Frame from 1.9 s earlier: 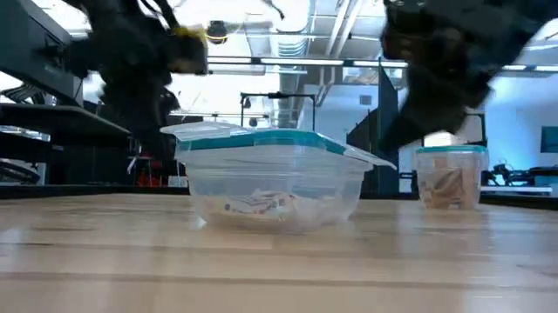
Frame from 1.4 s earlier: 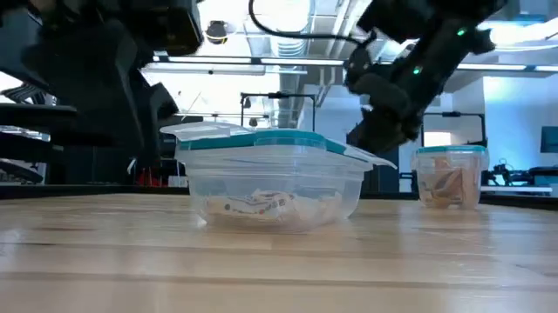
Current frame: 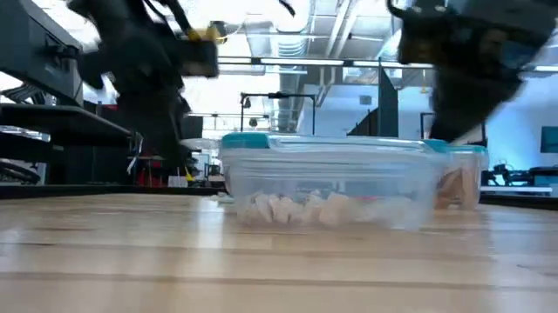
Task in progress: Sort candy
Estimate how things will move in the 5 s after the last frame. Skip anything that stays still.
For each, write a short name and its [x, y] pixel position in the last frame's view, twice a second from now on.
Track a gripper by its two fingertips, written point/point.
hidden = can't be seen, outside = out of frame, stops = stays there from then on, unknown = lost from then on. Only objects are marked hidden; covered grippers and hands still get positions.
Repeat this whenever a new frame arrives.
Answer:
rectangular clear container with teal lid: [331, 181] [305, 178] [306, 175] [312, 172] [329, 175] [351, 179] [358, 181] [369, 176] [423, 163] [444, 183] [440, 182]
left gripper: [179, 172]/[187, 167] [189, 128]/[194, 124] [184, 147]/[191, 143] [196, 167]/[202, 162] [218, 186]/[224, 181] [226, 152]/[231, 148] [240, 150]/[246, 145] [267, 169]/[260, 170] [300, 119]/[249, 133] [299, 132]/[305, 125] [308, 156]/[314, 149]
right gripper: [427, 158]/[435, 161] [282, 110]/[311, 116] [254, 127]/[262, 131] [262, 127]/[270, 130] [256, 129]/[264, 132] [276, 106]/[312, 120] [331, 117]/[371, 130] [377, 148]/[400, 150] [371, 120]/[397, 125] [387, 121]/[394, 126] [383, 138]/[391, 142]

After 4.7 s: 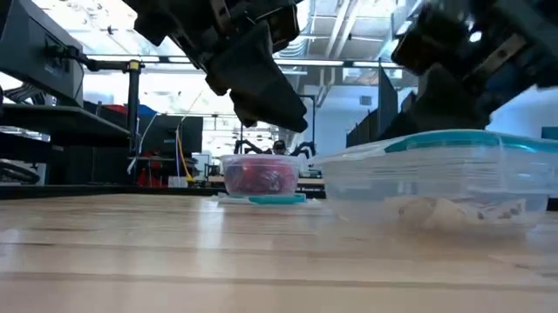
rectangular clear container with teal lid: [440, 183] [439, 181] [446, 182] [455, 182] [457, 179] [462, 172] [463, 171] [466, 171] [468, 174] [470, 178] [465, 181]
left gripper: [302, 132]/[307, 126] [313, 173]/[319, 166] [319, 192]/[325, 185] [319, 188]/[326, 181] [320, 160]/[325, 154] [337, 171]/[343, 165] [323, 185]/[329, 178] [343, 198]/[349, 191] [353, 164]/[359, 157] [361, 121]/[367, 113] [357, 109]/[363, 101]
right gripper: [377, 139]/[385, 143] [388, 138]/[396, 142] [392, 134]/[400, 138] [392, 130]/[400, 134] [391, 130]/[398, 133] [391, 129]/[399, 133] [393, 128]/[401, 132] [395, 127]/[403, 131] [403, 122]/[411, 126] [412, 117]/[419, 121] [434, 119]/[440, 124]

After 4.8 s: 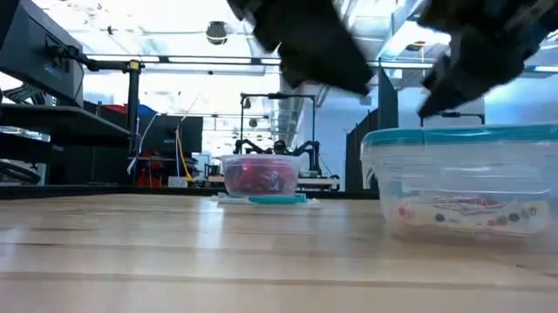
rectangular clear container with teal lid: [471, 181] [457, 182] [444, 184] [431, 185] [433, 184] [446, 183] [449, 183] [438, 181] [453, 183] [462, 184] [481, 185]
left gripper: [365, 96]/[371, 87] [345, 128]/[351, 121] [325, 160]/[331, 154] [304, 192]/[310, 188] [300, 169]/[307, 163] [312, 170]/[320, 164] [282, 136]/[289, 131] [296, 165]/[303, 159] [319, 189]/[326, 182] [274, 133]/[280, 128] [230, 103]/[237, 99]
right gripper: [418, 114]/[424, 118] [456, 127]/[463, 131] [495, 139]/[503, 144] [534, 152]/[542, 156] [472, 130]/[488, 136] [440, 138]/[448, 140] [376, 91]/[439, 114] [358, 123]/[366, 127] [366, 116]/[375, 118] [398, 128]/[416, 131] [452, 145]/[472, 149]

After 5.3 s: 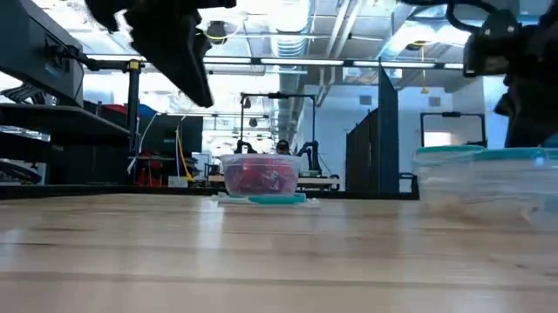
round container of pink candy: [261, 175] [261, 175] [261, 175] [250, 158] [228, 118] [240, 154] [257, 176] stops
round clear lid with teal rim: [265, 199] [265, 199] [266, 199] [262, 199] [251, 198] hidden hidden hidden hidden hidden hidden
left gripper: [206, 108]/[213, 104] [244, 119]/[250, 116] [246, 157]/[252, 153] [235, 151]/[240, 148] [216, 102]/[221, 97] [202, 129]/[218, 127] [211, 129]/[227, 128] [208, 142]/[230, 140] [197, 185]/[234, 183] [195, 193]/[235, 191] [195, 193]/[235, 191]
right gripper: [504, 161]/[520, 163] [405, 48]/[475, 68] [405, 114]/[421, 121] [407, 131]/[412, 136] [406, 131]/[411, 136] [397, 135]/[403, 141] [397, 140]/[403, 146] stops

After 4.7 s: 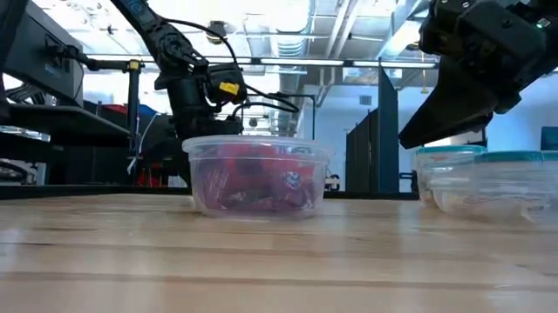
round clear lid with teal rim: hidden hidden hidden hidden [231, 197] [231, 197] [231, 197] [231, 197] [229, 195] [232, 190] [242, 169]
left gripper: [195, 193]/[235, 191] [195, 193]/[235, 191] [195, 193]/[235, 191] [197, 193]/[233, 191] [198, 193]/[231, 191] [199, 193]/[231, 191] [199, 193]/[231, 191] [200, 193]/[230, 191] [207, 192]/[223, 191] [217, 180]/[225, 178] [224, 146]/[230, 144]
right gripper: [398, 139]/[405, 147] [398, 139]/[405, 148] [398, 139]/[405, 148] [398, 139]/[405, 148] [398, 139]/[405, 149] [398, 139]/[405, 149] [398, 139]/[405, 149] [398, 139]/[405, 149] [395, 134]/[401, 143] [392, 130]/[398, 140] [387, 121]/[393, 132]

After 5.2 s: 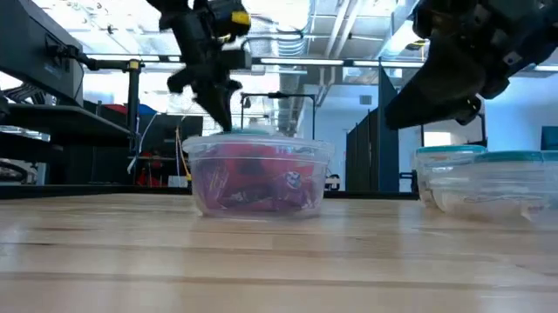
round container of pink candy: [257, 176] [257, 176] [257, 176] [257, 176] [257, 176] [257, 176] [258, 176] [261, 177] [264, 177] [271, 177] [282, 177]
round clear lid with teal rim: [246, 160] [245, 81] [250, 30] [259, 30] [283, 25] [289, 49] [287, 71] [275, 93] [262, 115] [266, 124] [279, 133]
left gripper: [227, 131]/[232, 129] [221, 40]/[232, 35] [222, 0]/[231, 0] outside [192, 55]/[202, 45] [169, 44]/[177, 38] [159, 38]/[164, 34] [165, 39]/[171, 35] [172, 40]/[177, 36] [238, 77]/[244, 71] [296, 129]/[303, 124]
right gripper: [385, 116]/[390, 129] [350, 17]/[352, 42] [318, 7]/[321, 14] [306, 24]/[309, 32] [323, 0]/[330, 0] [312, 33]/[315, 39] [306, 59]/[308, 70] [307, 76]/[311, 88] [308, 93]/[313, 106] [310, 104]/[321, 122] [313, 116]/[333, 139]

